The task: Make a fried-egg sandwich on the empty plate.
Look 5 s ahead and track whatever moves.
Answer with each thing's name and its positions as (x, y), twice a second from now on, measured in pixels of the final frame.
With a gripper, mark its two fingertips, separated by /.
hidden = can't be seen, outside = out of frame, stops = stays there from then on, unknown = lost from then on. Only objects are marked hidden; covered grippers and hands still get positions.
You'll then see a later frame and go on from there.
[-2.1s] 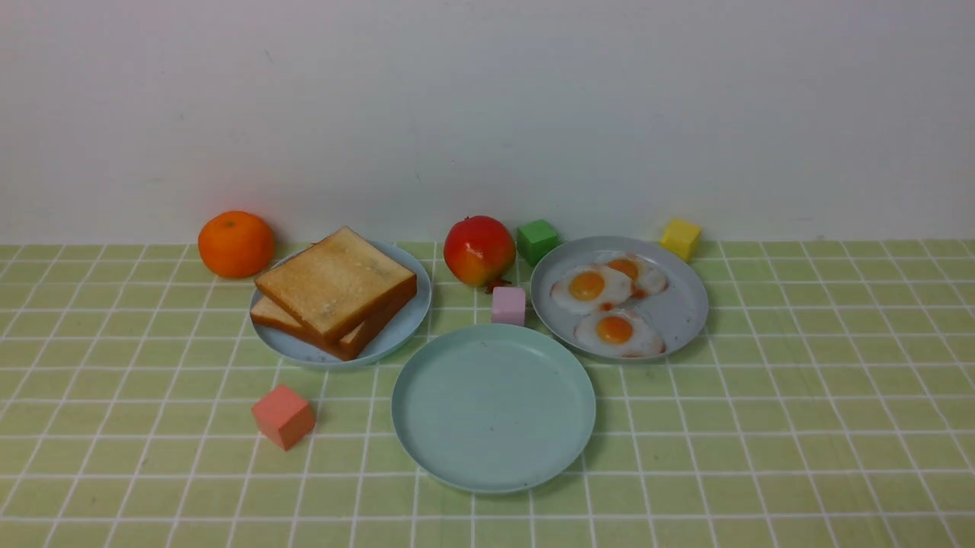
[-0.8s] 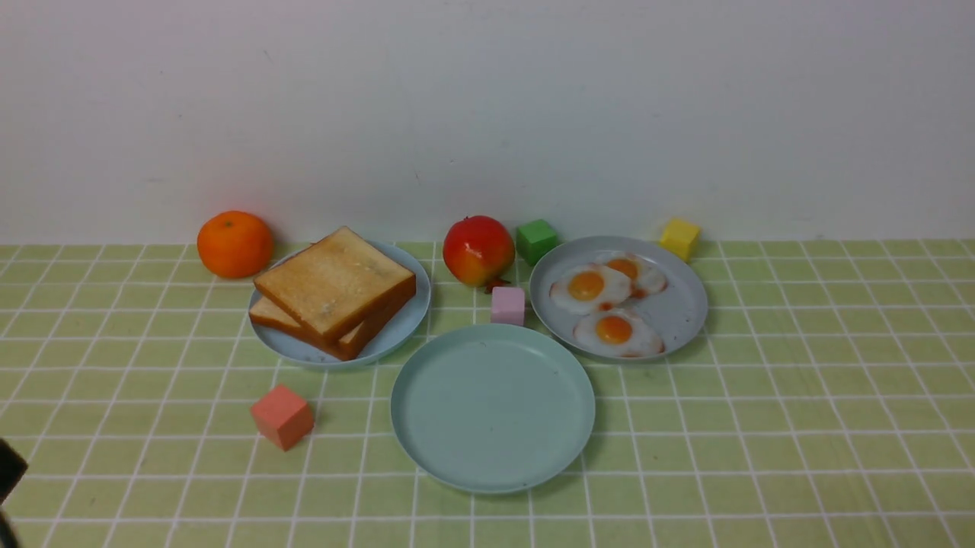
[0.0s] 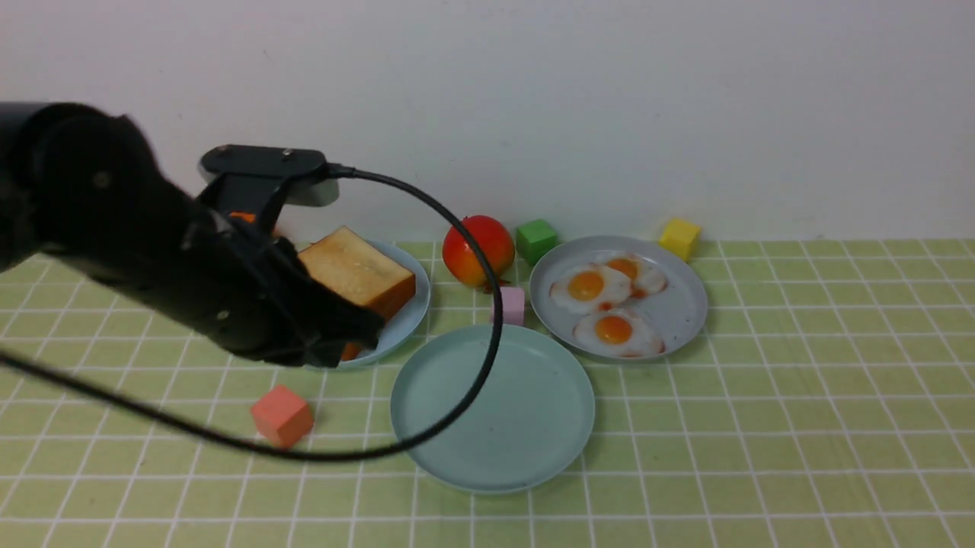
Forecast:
toasted bread slice: (335, 283) (335, 284) (335, 284) (352, 294) (438, 341) (504, 382) (497, 399) (498, 414) stops
robot's left gripper: (328, 353)/(328, 353) (339, 286)/(350, 292) (340, 298)/(372, 323) (348, 307)/(363, 318) (391, 255)/(402, 263) (513, 391)/(522, 402) (507, 407)/(527, 431) (532, 336)/(561, 356) (279, 357)/(280, 357) (160, 460)/(160, 460) (178, 448)/(179, 448)
robot's right gripper: outside outside outside outside outside outside outside (937, 481)/(972, 476) (704, 338)/(737, 353) (630, 278)/(657, 294) (611, 286)/(636, 301)

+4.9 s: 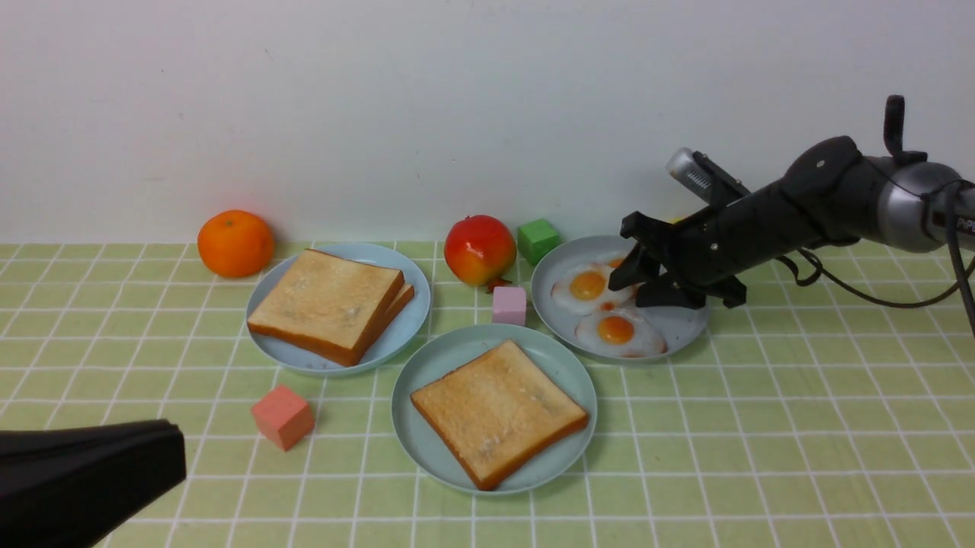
fried egg: (591, 288) (591, 288) (589, 287) (563, 308) (521, 345) (480, 382) (494, 406) stops
robot's left gripper: (178, 448)/(178, 448) (178, 448)/(178, 448) (178, 455)/(178, 455) (178, 459)/(178, 460) (164, 456)/(166, 458) (162, 464)/(165, 466) (161, 474)/(165, 479) (308, 521)/(308, 521) (364, 319)/(364, 319) (355, 286)/(377, 295) (347, 314)/(384, 332)
robot's right gripper: (611, 281)/(636, 297) (611, 286)/(636, 302) (603, 277)/(624, 293) (607, 255)/(612, 260) (565, 276)/(572, 279) (501, 361)/(508, 364) (520, 367)/(555, 383) (808, 342)/(817, 342) outside outside outside

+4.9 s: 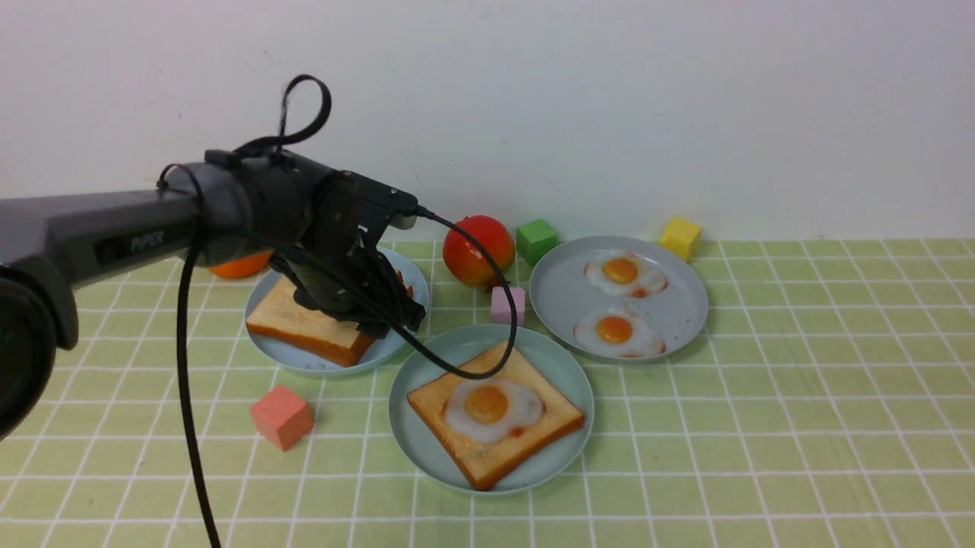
toasted bread slice: (326, 304) (322, 295) (347, 306) (414, 348) (482, 390) (495, 406) stops
robot's left gripper: (347, 311)/(384, 328) (357, 325)/(364, 329) (391, 235)/(395, 238) (519, 388)/(522, 392) (515, 429)/(518, 433) (505, 415)/(528, 446) (512, 274)/(512, 274) (198, 408)/(198, 408) outside outside outside

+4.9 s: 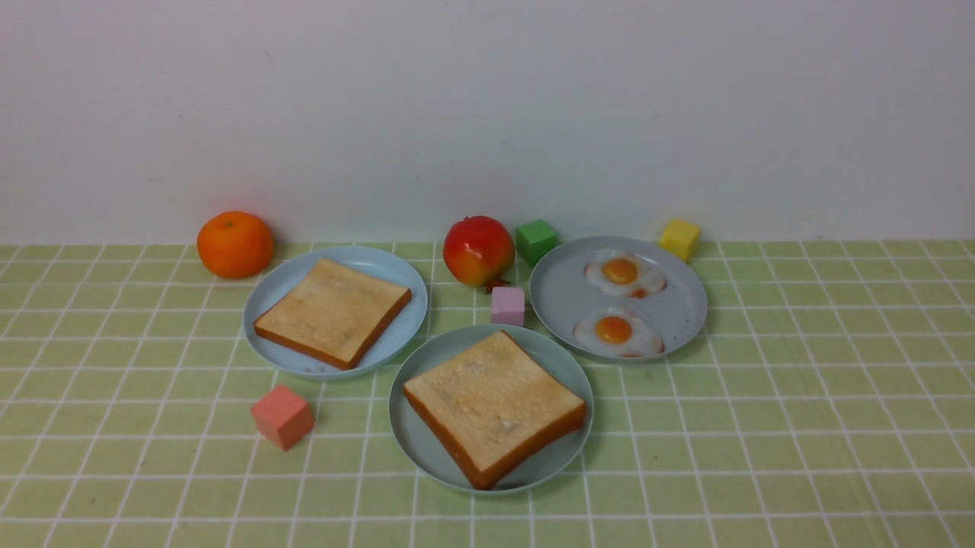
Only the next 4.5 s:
robot's left gripper: outside outside outside outside (15, 539)/(16, 539) outside stops

